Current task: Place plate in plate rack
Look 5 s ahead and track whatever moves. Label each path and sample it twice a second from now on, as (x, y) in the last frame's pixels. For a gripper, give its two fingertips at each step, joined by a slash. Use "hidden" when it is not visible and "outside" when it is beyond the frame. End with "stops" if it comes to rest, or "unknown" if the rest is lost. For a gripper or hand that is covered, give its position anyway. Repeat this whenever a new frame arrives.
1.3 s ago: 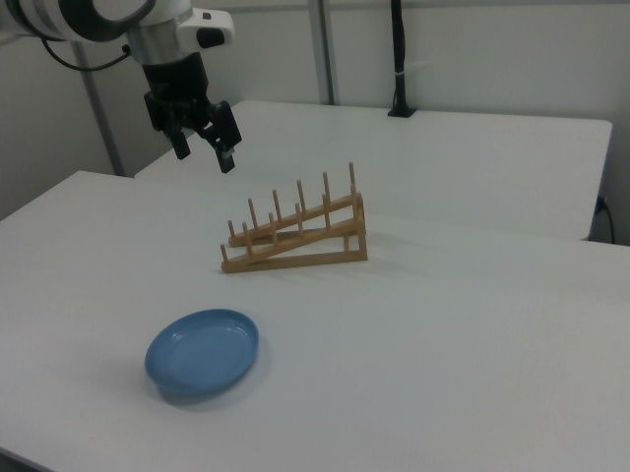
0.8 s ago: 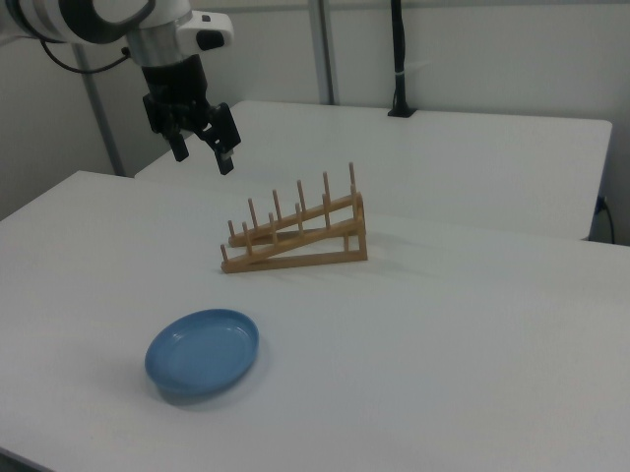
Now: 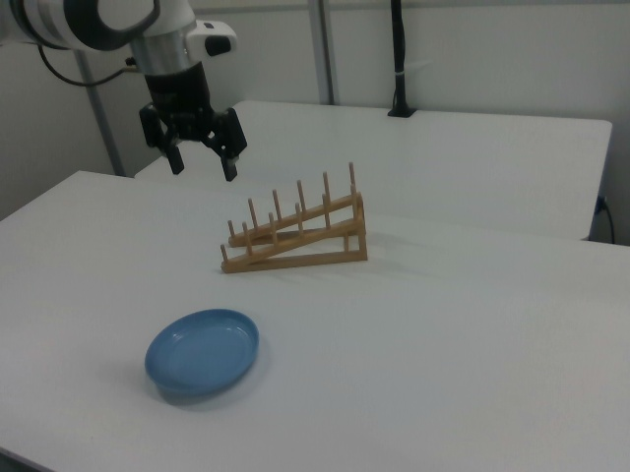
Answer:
blue plate: (202, 352) (202, 352) (201, 352) (196, 351) (194, 346) (203, 323) (213, 299) (250, 203) (271, 181) (292, 160) (310, 148)
gripper: (232, 177)/(184, 171) (263, 252)/(209, 246) (290, 324)/(241, 319) (288, 351)/(241, 344) (252, 349)/(238, 346) (253, 330)/(248, 328) (261, 294)/(259, 293) (289, 195)/(286, 195) (318, 140)/(316, 140) (315, 141)/(313, 140) (314, 152)/(313, 152)

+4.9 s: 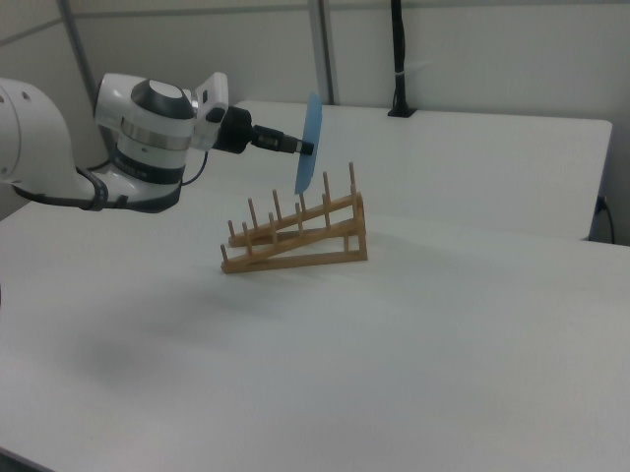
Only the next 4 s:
blue plate: (309, 144) (312, 163) (315, 182) stops
gripper: (312, 149)/(311, 148) (318, 164)/(317, 164) (321, 170)/(313, 167) (317, 141)/(301, 126) (275, 157)/(271, 133) (206, 191)/(217, 164) (186, 186)/(183, 160) (217, 184)/(184, 171) (230, 183)/(188, 171)

